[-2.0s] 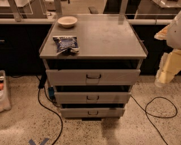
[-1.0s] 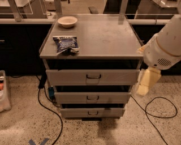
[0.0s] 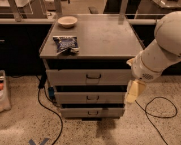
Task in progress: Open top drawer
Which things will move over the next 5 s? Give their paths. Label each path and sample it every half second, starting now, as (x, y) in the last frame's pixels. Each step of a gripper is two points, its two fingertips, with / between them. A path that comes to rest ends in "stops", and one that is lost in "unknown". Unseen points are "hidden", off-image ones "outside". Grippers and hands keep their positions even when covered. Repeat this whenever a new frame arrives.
robot gripper with yellow fingers: (127, 62)/(128, 103) (121, 65)/(121, 103) (115, 66)/(115, 103) (112, 69)/(111, 102) (111, 70)/(109, 103) (110, 70)/(107, 102) (105, 68)/(103, 99) (106, 68)/(104, 98) stops

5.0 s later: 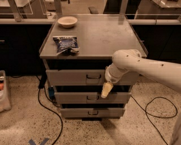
grey top drawer: (93, 76) (93, 76) (93, 77) (93, 81) (93, 82) (93, 85) (94, 89) stops
robot gripper with yellow fingers: (106, 68)/(104, 97) (106, 68)/(104, 97) (107, 69)/(104, 98) (109, 73)/(104, 101) (109, 77)/(105, 105) (110, 81)/(107, 112) (113, 88)/(110, 121) (112, 91)/(111, 127) (111, 94)/(112, 133) (111, 93)/(112, 131) (110, 91)/(111, 127)

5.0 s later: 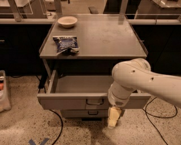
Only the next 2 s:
grey top drawer: (94, 90) (94, 92) (94, 97) stops
robot gripper with yellow fingers: (110, 91)/(111, 127) (111, 95)/(113, 132) (114, 100)/(115, 136) (114, 98)/(115, 133) (115, 91)/(116, 126)

